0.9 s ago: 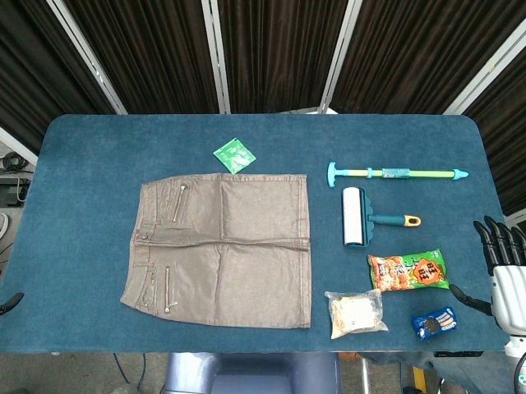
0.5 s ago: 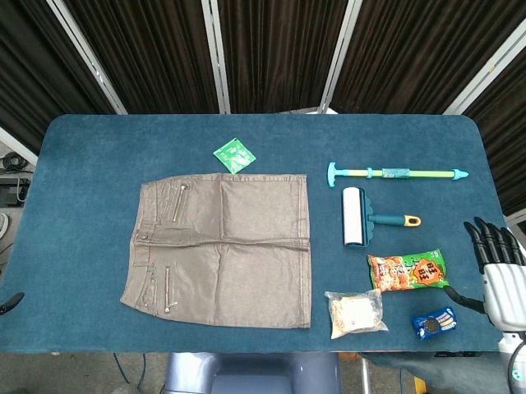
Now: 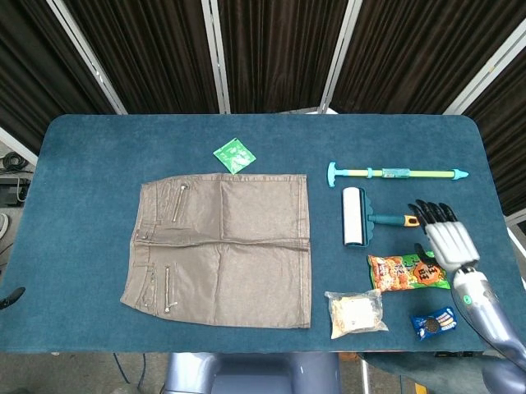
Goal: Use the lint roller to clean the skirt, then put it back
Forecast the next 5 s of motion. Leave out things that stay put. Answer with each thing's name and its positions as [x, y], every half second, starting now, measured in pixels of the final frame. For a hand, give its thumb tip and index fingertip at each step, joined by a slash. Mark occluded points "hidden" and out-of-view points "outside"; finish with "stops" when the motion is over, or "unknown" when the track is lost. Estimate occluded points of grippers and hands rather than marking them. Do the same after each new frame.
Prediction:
teal lint roller with white roll: [372, 218] [372, 218] [372, 218] [369, 212] [362, 208] [325, 226] [286, 260] [279, 272] [304, 255] [307, 257] [270, 286]
left robot hand: [25, 288]/[0, 227] [27, 283]/[0, 223] [28, 282]/[0, 222] [28, 282]/[0, 222] [29, 283]/[1, 222] [32, 285]/[7, 223] [30, 286]/[4, 225] [29, 286]/[0, 225] [32, 286]/[8, 224] [35, 286]/[14, 223] [31, 286]/[2, 224]
right robot hand: [416, 245]/[409, 204] [392, 234]/[381, 199] [385, 227]/[376, 199] [384, 220]/[378, 201] [379, 214]/[373, 198] [344, 224]/[336, 211] [300, 251]/[292, 241] [288, 260]/[282, 251] [313, 244]/[308, 236] [314, 246]/[309, 238] [275, 273]/[270, 265]

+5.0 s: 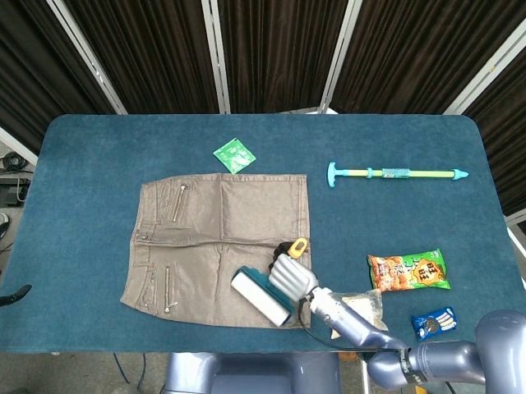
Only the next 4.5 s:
teal lint roller with white roll: [270, 286] [278, 274] [304, 253] [282, 271] [264, 286] [296, 263] [344, 230] [363, 218] stops
left robot hand: [31, 286]/[2, 224] [30, 286]/[0, 225] [35, 286]/[12, 224] [34, 286]/[13, 223] [32, 286]/[8, 223] [33, 286]/[12, 223] [36, 287]/[16, 224] [37, 287]/[18, 225] [33, 287]/[11, 224] [30, 286]/[0, 225]
right robot hand: [275, 273]/[270, 265] [283, 262]/[278, 253] [311, 242]/[307, 234] [288, 259]/[284, 252] [270, 274]/[265, 266] [302, 252]/[297, 243] [353, 226]/[348, 214] [373, 218]/[369, 203] [385, 223]/[377, 185] [422, 260]/[428, 201]

